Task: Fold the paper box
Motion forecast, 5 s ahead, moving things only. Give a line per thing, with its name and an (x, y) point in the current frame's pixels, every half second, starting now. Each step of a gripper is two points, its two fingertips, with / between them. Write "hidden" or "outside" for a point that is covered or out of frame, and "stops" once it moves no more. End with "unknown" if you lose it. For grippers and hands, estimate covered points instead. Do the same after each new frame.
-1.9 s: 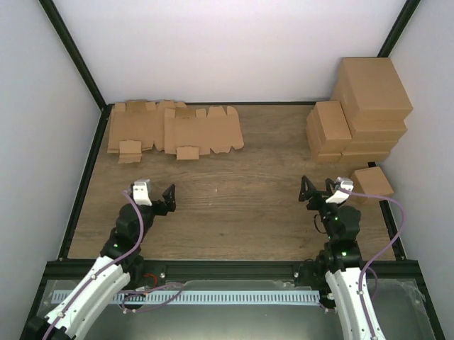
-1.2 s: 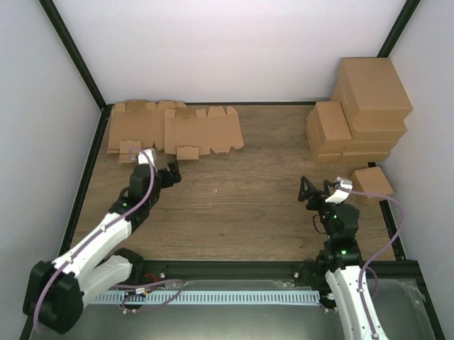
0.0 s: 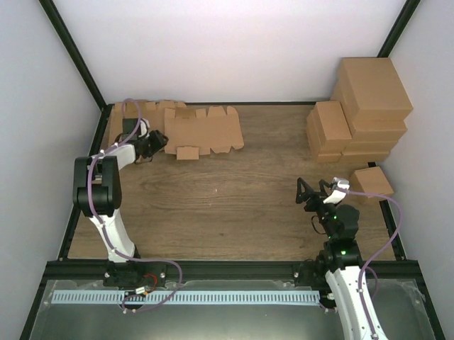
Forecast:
flat brown cardboard box blank: (202, 132) (202, 132) (205, 130) (213, 140) (219, 159) (226, 187) (236, 207) (243, 219) (244, 218) stops
robot's left gripper: (158, 144)/(166, 138) (162, 139)/(169, 134) (168, 139)/(172, 135) (170, 138)/(171, 137) (187, 160)/(188, 160) (196, 185)/(197, 185) (214, 194)/(214, 194) (217, 194)/(218, 195) (219, 195)/(220, 196) (222, 196)/(223, 197) (223, 199)/(223, 199)
robot's right gripper: (299, 179)/(321, 181) (299, 179)/(321, 181) (299, 179)/(321, 181) (300, 179)/(322, 181) (300, 178)/(322, 182) (277, 180)/(292, 183) (267, 184)/(279, 183) (243, 179)/(252, 185) (234, 179)/(239, 186) stops

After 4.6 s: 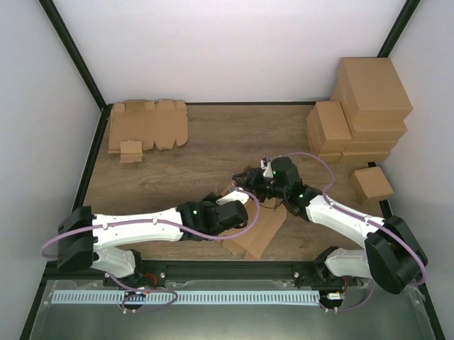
flat brown cardboard box blank: (248, 218) (248, 219) (247, 219) (245, 219) (244, 221) (246, 223) (249, 227) (250, 228) (251, 229) (250, 229) (241, 226)
robot's left gripper: (223, 198)/(223, 198) (223, 199)/(224, 199) (224, 201)/(226, 203) (212, 185)/(236, 202) (219, 192)/(238, 205) (224, 197)/(238, 207) (225, 199)/(241, 208) (228, 202)/(242, 211) (232, 206)/(244, 214) (231, 206)/(239, 212) (225, 203)/(234, 210)
robot's right gripper: (233, 178)/(237, 184) (234, 180)/(237, 184) (236, 187)/(236, 187) (240, 194)/(240, 194) (240, 193)/(240, 193) (241, 196)/(241, 196) (242, 199)/(243, 200) (246, 202)/(246, 202) (246, 202)/(247, 202) (246, 200)/(249, 204) (258, 197)/(266, 201)

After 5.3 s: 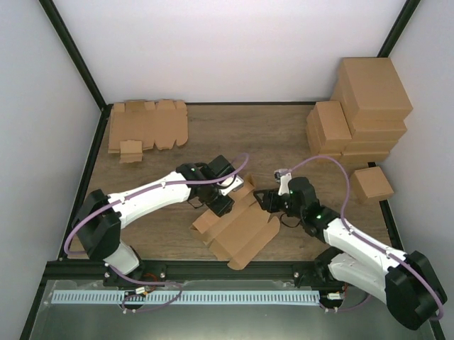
robot's left gripper: (220, 202)/(229, 210) (220, 202)/(229, 211) (221, 203)/(230, 212) (220, 201)/(230, 208) (220, 200)/(229, 208) (219, 198)/(228, 206) (217, 195)/(227, 203) (214, 198)/(223, 205) (212, 202)/(221, 209) (209, 205)/(219, 212) (208, 206)/(218, 213)
robot's right gripper: (255, 192)/(265, 191) (254, 191)/(263, 187) (253, 182)/(257, 181) (258, 182)/(258, 182) (259, 187)/(260, 186) (256, 195)/(261, 194) (260, 202)/(261, 203) (257, 203)/(257, 203) (252, 200)/(252, 200) (247, 198)/(247, 198) (243, 194)/(244, 195)

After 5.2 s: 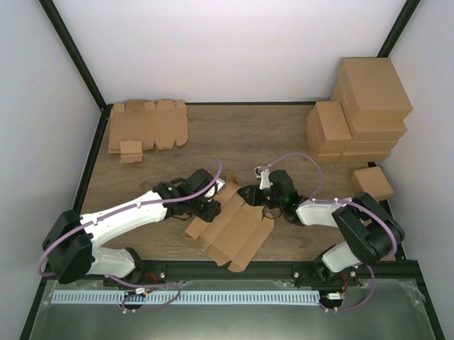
flat brown cardboard box blank: (231, 225) (231, 225) (232, 226) (233, 229) (230, 231) (229, 235) stops
robot's right gripper: (238, 191)/(241, 191) (240, 186)/(246, 185) (244, 185)/(246, 184) (248, 192)/(249, 192) (250, 199)/(251, 199) (252, 207)/(252, 206) (246, 214)/(246, 214) (243, 216)/(244, 216) (240, 218)/(248, 214) (255, 200)/(268, 197) (253, 172)/(260, 173)

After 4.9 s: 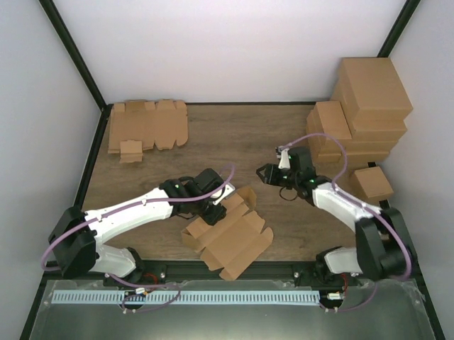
flat brown cardboard box blank: (228, 235) (228, 236) (230, 237) (231, 242) (233, 246) (218, 250) (207, 251) (204, 250) (204, 248) (204, 246) (208, 245)
robot's left gripper: (216, 208)/(224, 216) (216, 207)/(224, 216) (218, 208)/(226, 216) (219, 211)/(227, 219) (219, 214)/(226, 222) (218, 207)/(225, 215) (219, 207)/(227, 215) (217, 207)/(224, 215) (214, 202)/(226, 216) (208, 193)/(219, 209) (210, 200)/(216, 210)
robot's right gripper: (257, 171)/(265, 173) (242, 186)/(245, 187) (245, 198)/(248, 197) (247, 204)/(250, 202) (247, 205)/(250, 202) (243, 213)/(245, 208) (241, 216)/(244, 210) (242, 212)/(249, 206) (244, 211)/(254, 207) (243, 206)/(254, 201) (243, 206)/(254, 202)

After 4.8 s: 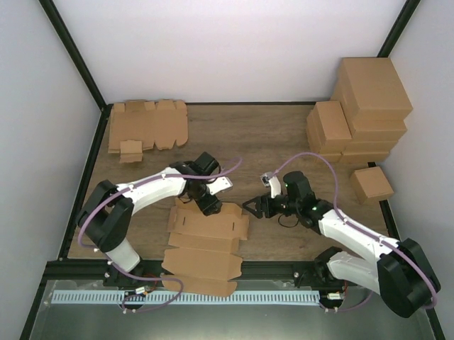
flat brown cardboard box blank: (204, 245) (217, 244) (223, 242) (223, 238) (225, 236) (229, 235) (229, 237) (231, 238) (231, 237) (231, 236) (233, 230)
robot's left gripper: (210, 198)/(218, 211) (212, 205)/(213, 208) (212, 204)/(212, 205) (212, 200)/(212, 201) (214, 204)/(214, 204) (216, 204)/(216, 205) (218, 204)/(218, 205) (221, 204)/(221, 205) (225, 206)/(226, 209) (232, 207)/(241, 228) (213, 186)/(232, 203)
robot's right gripper: (243, 205)/(254, 201) (246, 208)/(258, 205) (255, 197)/(267, 196) (254, 186)/(263, 188) (248, 188)/(255, 188) (254, 187)/(262, 191) (247, 194)/(253, 207) (241, 190)/(244, 204) (240, 196)/(241, 200) (241, 198)/(241, 198) (239, 195)/(239, 195)

